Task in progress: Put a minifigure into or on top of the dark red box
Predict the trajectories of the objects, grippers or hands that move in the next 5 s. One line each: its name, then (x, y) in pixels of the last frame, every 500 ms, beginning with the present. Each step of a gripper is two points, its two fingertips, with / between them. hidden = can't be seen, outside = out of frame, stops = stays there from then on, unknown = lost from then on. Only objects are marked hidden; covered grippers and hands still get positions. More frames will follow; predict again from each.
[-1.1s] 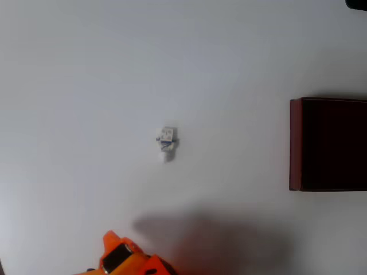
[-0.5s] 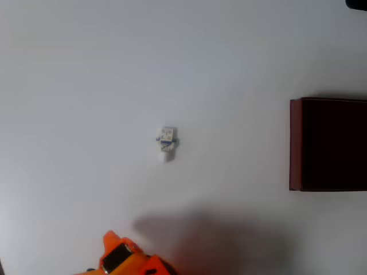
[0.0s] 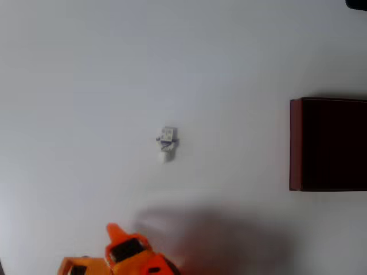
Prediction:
white minifigure: (166, 144) (166, 144) (166, 144) hidden hidden hidden hidden hidden (338, 151) hidden (341, 156)
orange robot gripper: (111, 223)/(109, 230) (159, 199)/(143, 210) (167, 175)/(152, 180) (174, 152)/(155, 155) (176, 144)/(159, 146) (172, 142)/(159, 143) (226, 143)/(213, 145) (294, 144)/(279, 149) (345, 143)/(327, 152) (247, 165)/(220, 195) (108, 225)/(86, 258)

